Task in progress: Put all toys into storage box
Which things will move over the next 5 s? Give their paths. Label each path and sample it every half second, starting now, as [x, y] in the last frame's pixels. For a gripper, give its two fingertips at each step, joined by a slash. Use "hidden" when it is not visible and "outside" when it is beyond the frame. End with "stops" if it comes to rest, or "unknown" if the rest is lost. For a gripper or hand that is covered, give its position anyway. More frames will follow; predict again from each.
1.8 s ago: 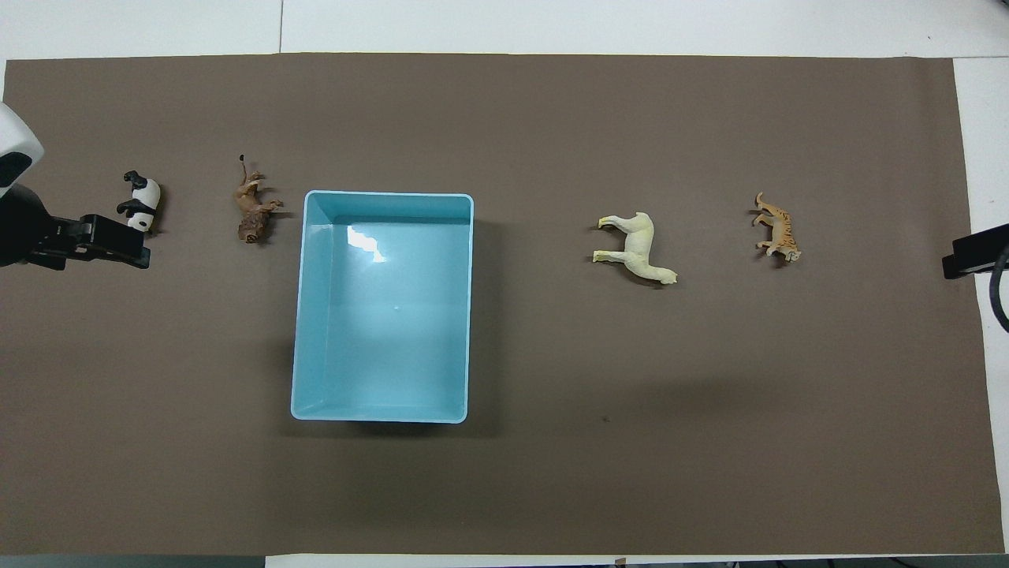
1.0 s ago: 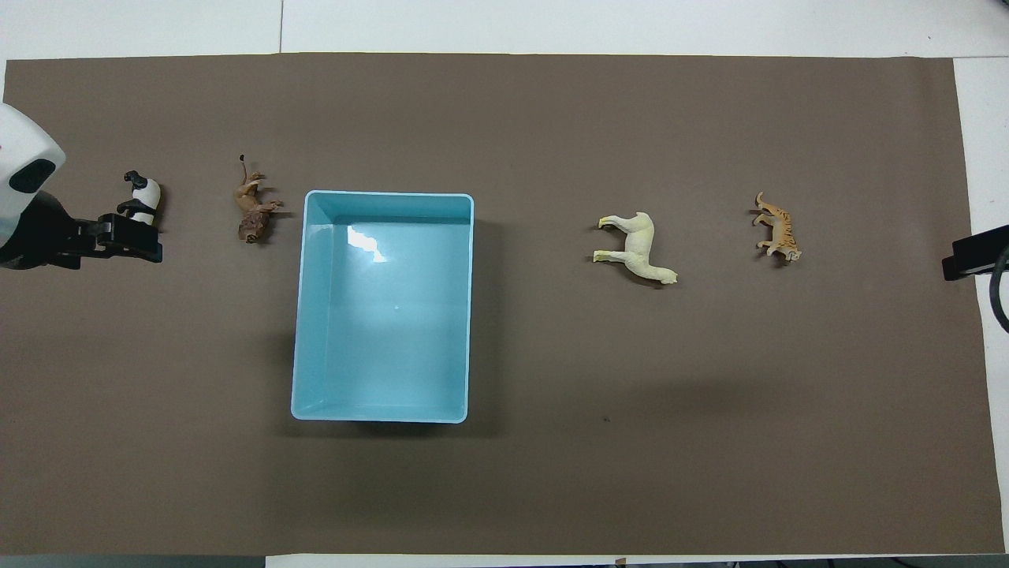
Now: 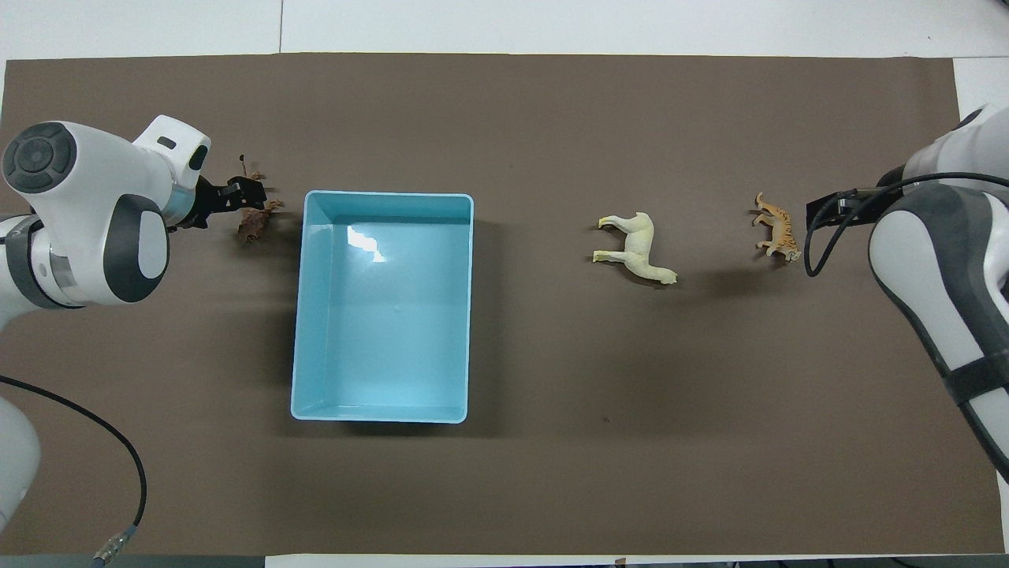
brown toy lion: [252, 208] [252, 208] [250, 211] [235, 197] [237, 188] [352, 248] [388, 293] [388, 293] hidden hidden hidden
orange toy tiger: [777, 229] [777, 229] [777, 229] [777, 229] [777, 229] [778, 229] [753, 208] [667, 183] [403, 230] [365, 259] hidden
robot's left gripper: [257, 202]/[204, 220] [261, 194]/[213, 216] [258, 198]/[234, 212] [225, 181]/[207, 192] [302, 191]/[284, 204] [364, 235]/[321, 262] [246, 195]/[185, 222] [117, 181]/[56, 198] [147, 189]/[89, 200] [165, 211]/[108, 218] [160, 210]/[126, 215]
robot's right gripper: [874, 224]/[810, 223] [834, 222]/[776, 223] [807, 226]/[753, 232] [801, 235]/[748, 242] [799, 234]/[752, 240] [792, 237]/[760, 239] [801, 221]/[768, 224] [686, 199]/[641, 197] [420, 263]/[370, 261] [387, 288]/[344, 289] [420, 302]/[351, 302]

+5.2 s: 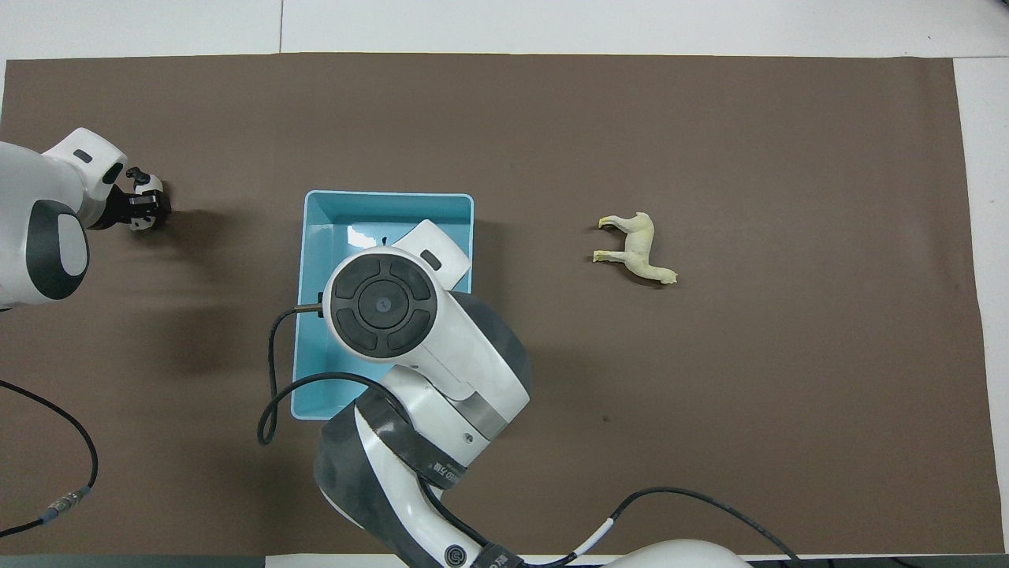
orange toy tiger: hidden [397, 289] [406, 293] [426, 302] [432, 305] [432, 305] [432, 305] hidden [426, 303] stops
black and white toy panda: [145, 200] [160, 185] [269, 209] [358, 257] [385, 271] [385, 271] [385, 271] hidden [342, 270] stops
cream toy horse: [637, 248] hidden [637, 248] [637, 248] [637, 248] [602, 231] [416, 241] [395, 258] [430, 254] stops
robot's left gripper: [156, 209]/[123, 216] [198, 189]/[165, 204] [360, 238]/[328, 258] [350, 239]/[290, 275] [166, 240]/[88, 267] [149, 282]/[66, 288] [132, 284]/[51, 286] [134, 283]/[55, 286] [137, 283]/[58, 285] [147, 281]/[68, 282] [141, 275]/[61, 275]
robot's right gripper: [483, 270]/[413, 267] [644, 204]/[579, 192] [662, 245]/[606, 237] [671, 246]/[616, 240] [660, 247]/[617, 244] [618, 222]/[590, 220] [414, 243]/[383, 240] [413, 270]/[352, 253] [606, 177]/[529, 159] [929, 133]/[854, 135] [976, 180]/[894, 184]

